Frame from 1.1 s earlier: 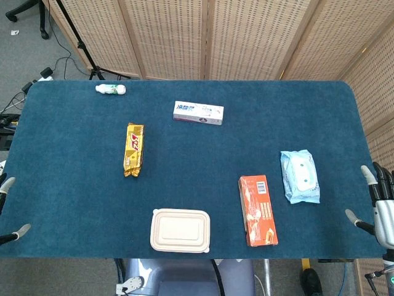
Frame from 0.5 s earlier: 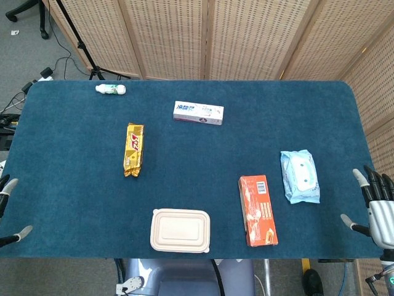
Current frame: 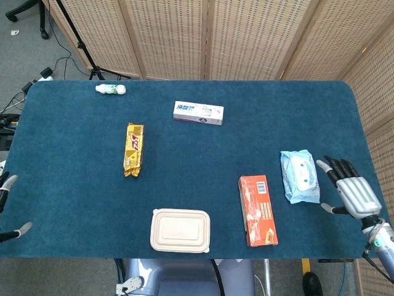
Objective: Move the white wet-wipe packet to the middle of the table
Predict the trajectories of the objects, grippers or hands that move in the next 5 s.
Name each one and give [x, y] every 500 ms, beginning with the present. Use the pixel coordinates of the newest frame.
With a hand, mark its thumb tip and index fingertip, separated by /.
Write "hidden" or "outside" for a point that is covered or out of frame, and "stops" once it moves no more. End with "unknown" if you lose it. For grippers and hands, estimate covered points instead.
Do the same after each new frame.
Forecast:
white wet-wipe packet: [300, 176] [300, 175] [298, 165] [296, 150] [296, 146] [297, 146] [297, 146] [292, 147] [275, 149] [251, 152] [239, 154]
right robot hand: [321, 204]/[317, 161] [304, 193]/[297, 155] [298, 180]/[293, 142] [291, 162]/[288, 124] [303, 147]/[298, 117] [320, 142]/[312, 120] [326, 145]/[318, 130] [317, 141]/[310, 126] [294, 141]/[286, 127] [266, 139]/[257, 125] [250, 136]/[241, 122]

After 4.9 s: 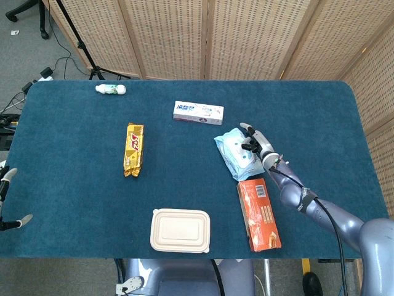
white wet-wipe packet: [239, 154] [238, 154] [238, 154] [238, 154] [235, 154] [226, 153] [217, 151] [208, 148] [205, 147] [202, 145] [201, 143]
right robot hand: [249, 138]/[241, 124] [254, 129]/[243, 112] [284, 147]/[268, 130] [293, 157]/[279, 153] [270, 162]/[260, 167] [248, 163]/[240, 173] [234, 163]/[225, 172] [221, 164]/[211, 169] [210, 164]/[199, 166] [203, 163]/[191, 165] [200, 161]/[188, 163]

